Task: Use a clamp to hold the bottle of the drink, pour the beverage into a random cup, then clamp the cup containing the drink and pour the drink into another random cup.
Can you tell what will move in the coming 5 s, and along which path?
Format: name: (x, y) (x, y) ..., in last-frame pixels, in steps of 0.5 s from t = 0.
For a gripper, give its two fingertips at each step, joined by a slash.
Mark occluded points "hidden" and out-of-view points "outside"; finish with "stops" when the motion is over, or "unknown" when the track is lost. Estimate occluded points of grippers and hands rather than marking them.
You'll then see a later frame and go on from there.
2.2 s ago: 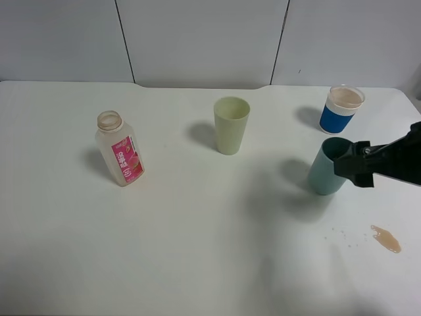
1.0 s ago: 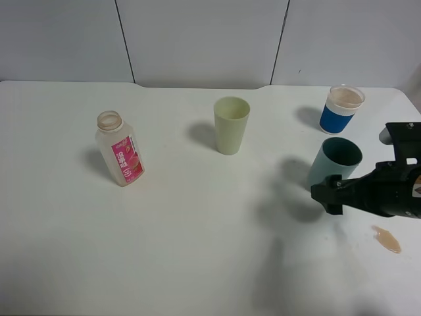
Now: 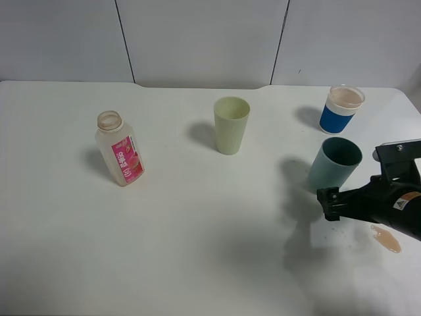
teal plastic cup: (333, 166) (334, 166) (327, 160) (322, 158) (325, 152) (340, 135) (352, 111) (357, 90) (377, 73) (338, 72) (307, 70)
black robot gripper: (318, 193)/(372, 178) (314, 174)/(367, 163) (293, 167)/(347, 158) (296, 166)/(340, 159) (301, 161)/(340, 155) (310, 146)/(352, 138) (318, 121)/(362, 113) (323, 100)/(367, 91) (340, 83)/(385, 74) (311, 75)/(351, 70) (284, 75)/(321, 67)

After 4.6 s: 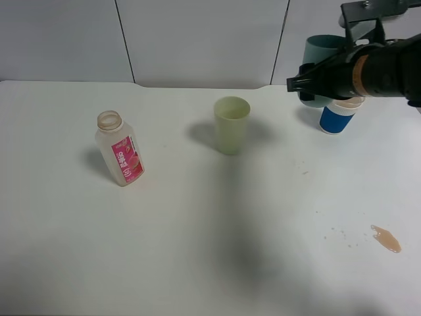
teal plastic cup: (323, 70) (301, 69) (278, 69) (273, 65) (270, 62) (268, 58) (266, 56) (265, 53) stops
black robot gripper: (299, 72)/(338, 68) (278, 76)/(314, 67) (258, 80)/(290, 65) (257, 80)/(285, 58) (258, 80)/(281, 52) (259, 80)/(278, 46) (260, 79)/(275, 41) (261, 78)/(272, 36) (263, 78)/(270, 35) (264, 78)/(267, 34) (265, 78)/(266, 34)

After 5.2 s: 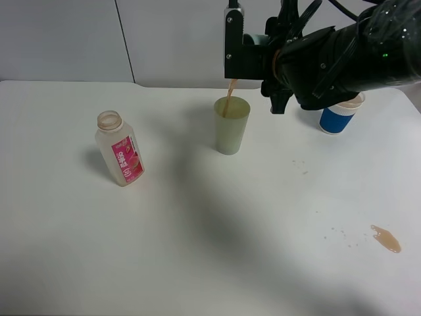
teal plastic cup: (263, 52) (262, 53) (262, 55) (261, 56) (261, 59) (260, 65) (265, 61) (269, 55) (247, 45) (201, 44) (201, 112)
black robot gripper: (266, 78)/(266, 34) (268, 78)/(264, 34) (270, 78)/(262, 35) (272, 77)/(260, 36) (275, 75)/(257, 38) (278, 73)/(252, 45) (268, 73)/(266, 46) (253, 74)/(283, 46) (227, 54)/(265, 45) (183, 67)/(221, 44) (178, 137)/(218, 115)

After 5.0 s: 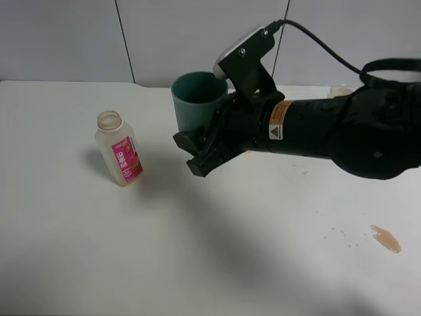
teal plastic cup: (201, 112) (195, 135) (190, 159) (186, 179) stops
black robot gripper: (178, 137)/(218, 115) (175, 159)/(213, 138) (172, 181)/(209, 161) (170, 199)/(205, 180) (169, 200)/(205, 182) (163, 202)/(209, 176) (165, 181)/(213, 153) (189, 120)/(237, 87) (249, 80)/(301, 55) outside outside

